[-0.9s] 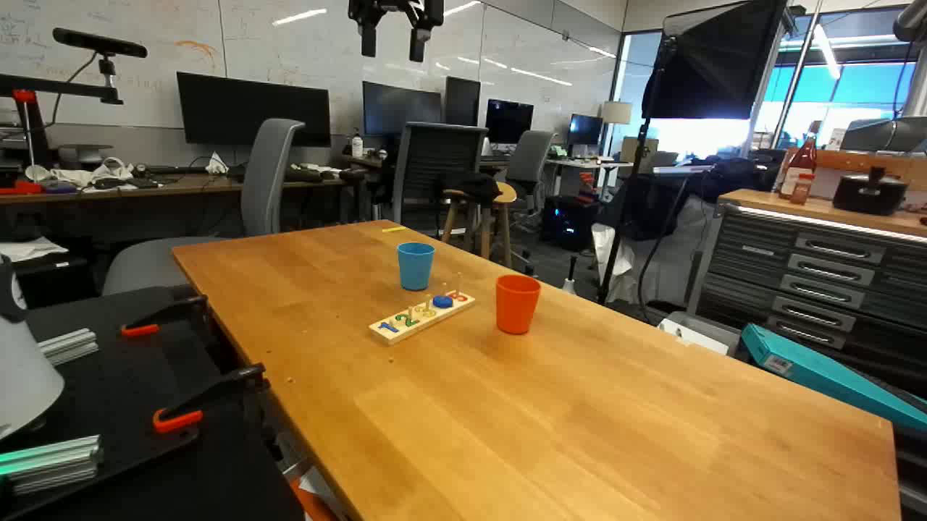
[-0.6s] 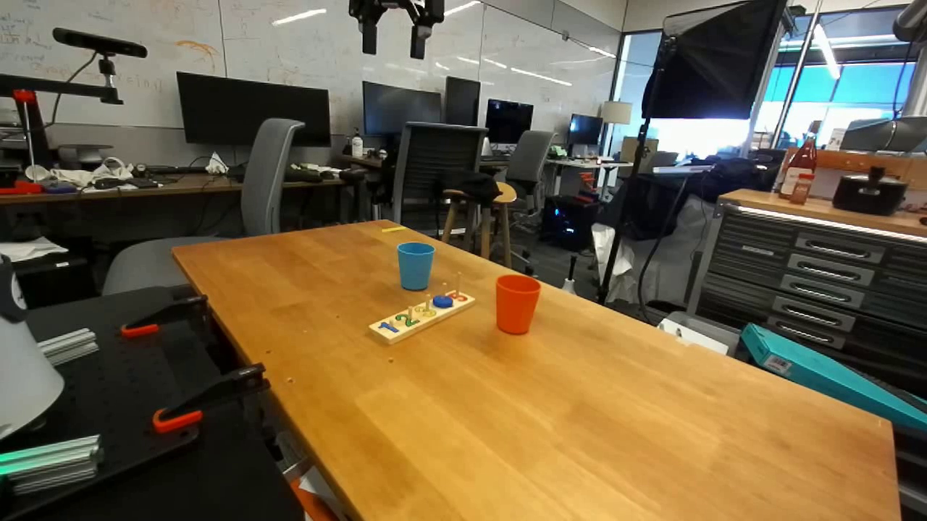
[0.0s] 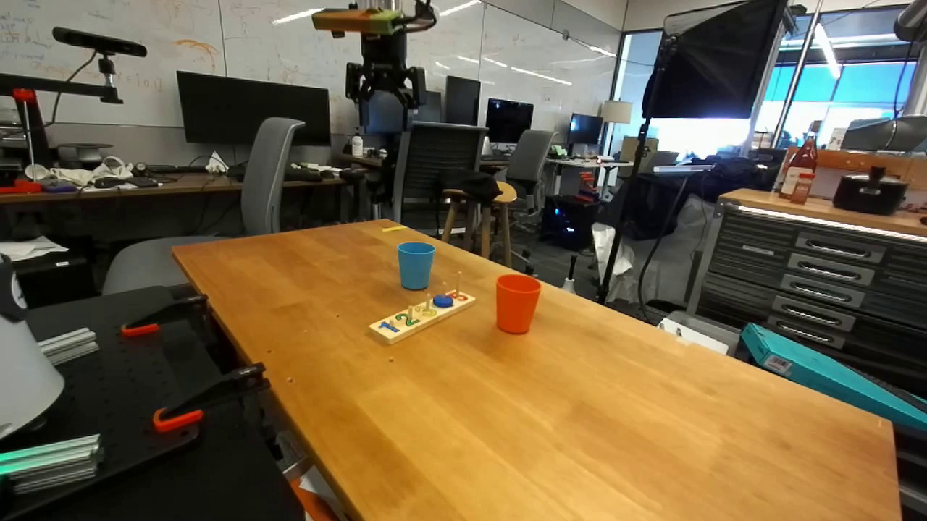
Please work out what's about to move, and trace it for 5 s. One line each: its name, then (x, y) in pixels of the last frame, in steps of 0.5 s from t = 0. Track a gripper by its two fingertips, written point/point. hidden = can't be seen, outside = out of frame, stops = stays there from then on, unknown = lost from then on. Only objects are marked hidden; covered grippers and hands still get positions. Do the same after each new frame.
blue plastic cup: (416, 266) (416, 266) (416, 266) (416, 266) (418, 265) (427, 260) (468, 214) (516, 207) (520, 228) (517, 252) (517, 266)
gripper: (408, 130)/(368, 126) (413, 204)/(377, 198) (418, 235)/(382, 229) (418, 249)/(382, 243) (408, 257)/(393, 254) (411, 253)/(409, 253) (454, 207)/(452, 207) (510, 194)/(507, 194) (504, 219)/(501, 219) (502, 242)/(499, 242) (512, 243)/(493, 243)

